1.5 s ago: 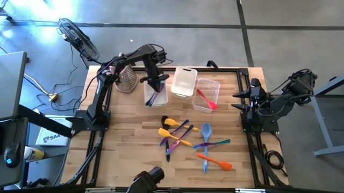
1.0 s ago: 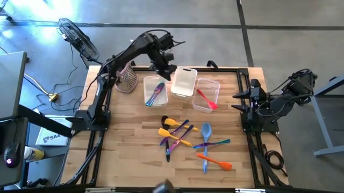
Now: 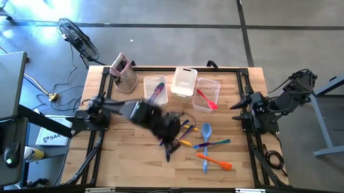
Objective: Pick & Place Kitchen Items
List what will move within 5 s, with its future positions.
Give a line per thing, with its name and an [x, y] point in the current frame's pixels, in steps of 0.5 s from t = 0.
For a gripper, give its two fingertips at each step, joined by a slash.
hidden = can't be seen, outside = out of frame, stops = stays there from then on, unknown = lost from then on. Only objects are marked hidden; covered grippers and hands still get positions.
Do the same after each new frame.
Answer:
robot's left gripper: [172, 140]/[173, 141] [168, 159]/[169, 160] [163, 167]/[163, 168] [162, 168]/[162, 170] [164, 166]/[164, 167] [164, 163]/[165, 164] [165, 162]/[165, 164] [165, 165]/[166, 167] [165, 168]/[166, 169] stops
robot's right gripper: [231, 120]/[229, 111] [230, 149]/[225, 141] [225, 170]/[218, 162] [225, 176]/[218, 168] [228, 180]/[222, 171] [217, 165]/[216, 156] [213, 174]/[214, 165] [216, 165]/[218, 157] [212, 167]/[213, 159] stops

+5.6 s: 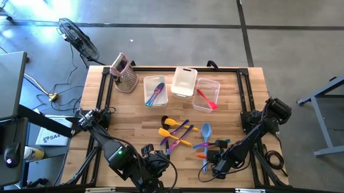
orange spatula: [216, 161] [216, 163] [215, 159] [220, 136] [224, 116] [221, 105] [218, 95] [216, 94] [213, 95] [209, 95] [208, 96]
robot's left gripper: [165, 169]/[165, 170] [165, 169]/[165, 170] [164, 170]/[165, 171] [163, 167]/[163, 168] [163, 136]/[164, 137] [167, 113]/[167, 114] [167, 100]/[167, 101] [164, 86]/[164, 87] [163, 81]/[163, 82] stops
robot's right gripper: [213, 162]/[213, 161] [213, 165]/[213, 164] [209, 164]/[209, 163] [218, 137]/[218, 136] [217, 113]/[218, 113] [218, 107]/[219, 106] [217, 95]/[218, 94] [216, 95]/[217, 95] [212, 96]/[213, 95] [208, 95]/[208, 95] [206, 96]/[207, 96]

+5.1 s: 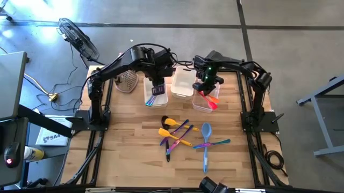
robot's left gripper: [163, 81]/[163, 82] [163, 83]/[163, 84] [163, 83]/[163, 84] [163, 83]/[163, 84] [163, 83]/[163, 84] [165, 91]/[165, 92] [169, 108]/[169, 109] [167, 120]/[167, 122] [164, 129]/[164, 131] stops
robot's right gripper: [206, 96]/[207, 95] [206, 96]/[207, 96] [211, 95]/[212, 94] [210, 95]/[213, 93] [211, 90]/[213, 89] [221, 91]/[222, 88] [228, 100]/[228, 97] [228, 99]/[228, 95] [228, 85]/[232, 81] [227, 78]/[231, 73] [226, 80]/[230, 74]

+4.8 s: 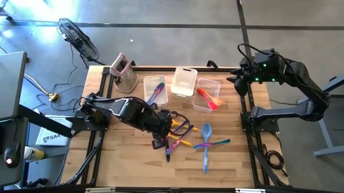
robot's right gripper: [226, 79]/[229, 74] [225, 81]/[230, 74] [224, 84]/[230, 75] [217, 77]/[223, 70] [218, 94]/[219, 86] [227, 124]/[225, 109] [221, 139]/[217, 124] [218, 149]/[215, 135] [216, 150]/[214, 137] stops

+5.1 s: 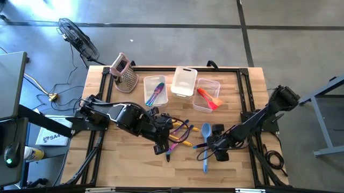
iridescent knife: [212, 144] [212, 144] [212, 144] [212, 144] [211, 143] [211, 143] [211, 144] [211, 145] [208, 135] stops
robot's left gripper: [168, 131]/[168, 133] [168, 132]/[168, 133] [166, 136]/[166, 137] [166, 136]/[167, 138] [167, 137]/[168, 138] [167, 137]/[168, 138] [167, 136]/[167, 138] [168, 135]/[168, 136] [177, 137]/[177, 138] [183, 141]/[183, 142] [183, 139]/[182, 145]
robot's right gripper: [213, 152]/[211, 138] [213, 154]/[211, 141] [212, 152]/[211, 142] [211, 148]/[210, 142] [211, 146]/[211, 145] [211, 146]/[211, 145] [213, 147]/[213, 146] [211, 146]/[211, 145] [208, 135]/[208, 134] stops

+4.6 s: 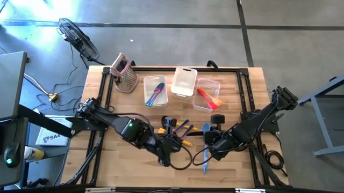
iridescent knife: [207, 133] [207, 133] [207, 132] [206, 131] [205, 129] [205, 129] stops
robot's left gripper: [183, 141]/[183, 142] [183, 138]/[182, 146] [185, 131]/[183, 142] [191, 128]/[190, 139] [193, 125]/[192, 136] [193, 124]/[192, 134] [191, 130]/[191, 138] [192, 132]/[192, 137] [194, 129]/[194, 131] [195, 127]/[195, 127] [196, 126]/[196, 126]

